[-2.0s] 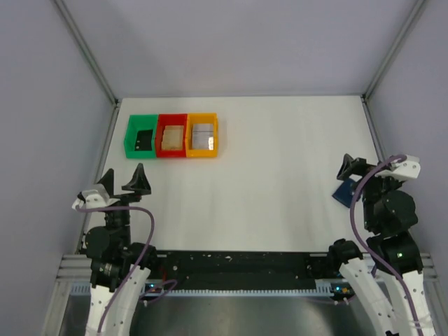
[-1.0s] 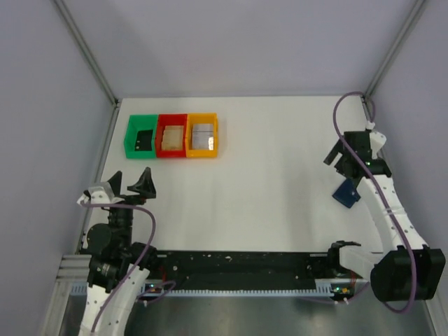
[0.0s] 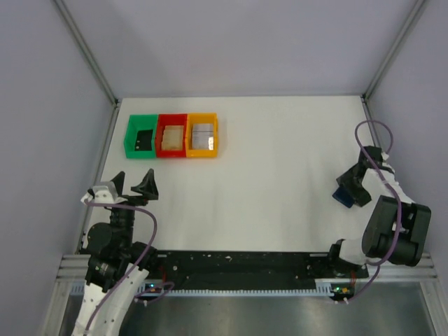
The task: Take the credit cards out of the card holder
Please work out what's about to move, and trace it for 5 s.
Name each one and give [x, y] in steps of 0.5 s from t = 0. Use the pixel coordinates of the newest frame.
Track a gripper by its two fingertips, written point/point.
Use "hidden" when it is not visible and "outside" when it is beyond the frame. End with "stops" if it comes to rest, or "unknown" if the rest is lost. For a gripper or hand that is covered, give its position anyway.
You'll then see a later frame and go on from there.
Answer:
blue card holder: [346, 192] [326, 180] [294, 181] [262, 186] [262, 186] [262, 186] [261, 187] [260, 187] [258, 187] [255, 188] [255, 190]
robot's left gripper: [124, 172]/[151, 170] [133, 170]/[160, 172] [177, 167]/[196, 173] [209, 189]/[225, 186] [208, 191]/[225, 186] [221, 189]/[238, 184] [230, 187]/[246, 182] [235, 186]/[249, 183] [242, 187]/[256, 184] [247, 184]/[250, 184] [245, 187]/[246, 187]
robot's right gripper: [342, 188]/[355, 203] [329, 180]/[340, 188] [273, 188]/[282, 189] [266, 183]/[280, 181] [263, 179]/[273, 177] [266, 182]/[270, 182] [260, 184]/[268, 182] [262, 187]/[269, 186] [263, 185]/[263, 185] [261, 188]/[261, 188] [280, 197]/[280, 197]

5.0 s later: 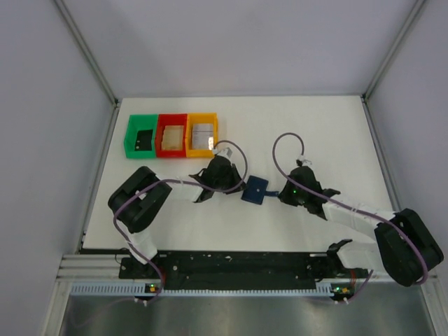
blue card holder: [255, 190] [253, 192] [253, 192] [253, 192] [253, 192] hidden hidden hidden hidden [246, 176] [246, 173]
robot's left gripper: [245, 187]/[247, 187] [229, 191]/[246, 192] [217, 187]/[236, 189] [218, 190]/[237, 193] [229, 186]/[248, 192] [241, 187]/[261, 197] [242, 189]/[262, 200] [239, 190]/[260, 200] [222, 181]/[244, 185] [229, 173]/[242, 177] [229, 161]/[241, 167]
robot's right gripper: [280, 196]/[280, 196] [273, 194]/[281, 196] [251, 175]/[265, 175] [262, 185]/[278, 184] [271, 188]/[288, 189] [275, 193]/[292, 195] [275, 191]/[291, 194] [275, 191]/[291, 194] [275, 191]/[291, 194] [271, 192]/[287, 194] [268, 194]/[283, 195]

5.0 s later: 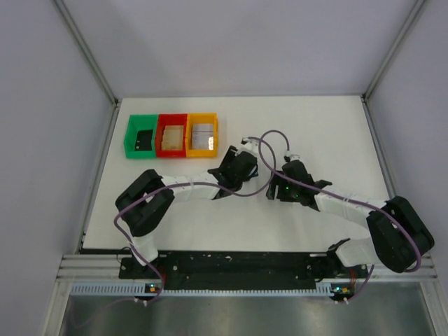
blue card holder: [246, 172] [244, 166] [239, 178] [237, 193] [235, 197] stops
robot's left gripper: [229, 160]/[241, 166] [237, 158]/[237, 158] [231, 176]/[231, 176] [231, 189]/[231, 189] [218, 202]/[218, 202] [218, 203]/[218, 203] [219, 203]/[219, 203] [211, 206]/[215, 204] [203, 202]/[209, 199] [230, 185]/[235, 184] [222, 196]/[226, 195]
robot's right gripper: [268, 194]/[283, 195] [267, 193]/[281, 195] [257, 186]/[268, 186] [242, 183]/[249, 184] [242, 187]/[250, 189] [244, 190]/[247, 190] [240, 193]/[243, 194] [223, 187]/[227, 187] [224, 188]/[230, 188] [242, 188]/[246, 188] [252, 195]/[254, 196]

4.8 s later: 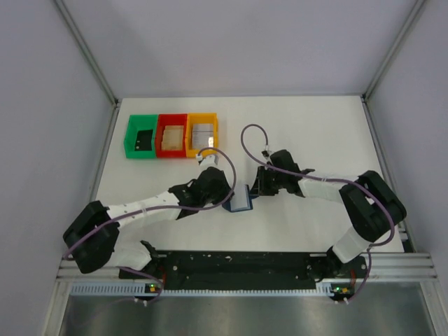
robot's left gripper: [229, 193]/[233, 192] [219, 201]/[221, 200] [221, 200]/[223, 199] [223, 201]/[225, 200] [223, 201]/[225, 200] [223, 201]/[225, 200] [222, 202]/[225, 201] [217, 193]/[222, 191] [224, 197]/[228, 195] stops
robot's right gripper: [250, 193]/[253, 193] [250, 194]/[251, 194] [249, 193]/[253, 193] [248, 187]/[248, 187] [251, 198]/[251, 198] [248, 198]/[248, 198] [240, 195]/[240, 195] [228, 197]/[228, 197] [228, 199]/[228, 199] [231, 197]/[231, 197] [245, 195]/[245, 195]

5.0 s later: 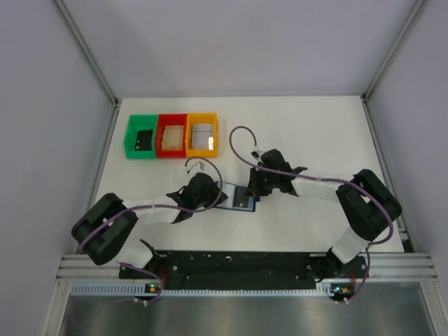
robot's left gripper: [225, 197]/[227, 196] [236, 187]/[239, 186] [236, 193]/[241, 192] [240, 198]/[242, 196] [239, 198]/[241, 197] [239, 198]/[241, 197] [240, 199]/[242, 197] [241, 199]/[241, 199] stops
robot's right gripper: [245, 195]/[245, 195] [246, 196]/[246, 196] [246, 194]/[246, 194] [245, 193]/[245, 193] [255, 190]/[256, 190] [255, 194]/[256, 194] [253, 196]/[254, 196] [253, 195]/[253, 195] stops

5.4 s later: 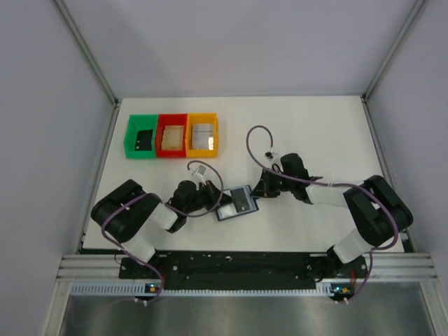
robot's left gripper: [235, 199]/[235, 199] [237, 199]/[237, 199] [237, 199]/[237, 199] [235, 202]/[236, 202] [235, 203]/[235, 203] [232, 201]/[232, 201] [228, 202]/[232, 200] [233, 210]/[237, 207] [236, 207]/[238, 206] stops

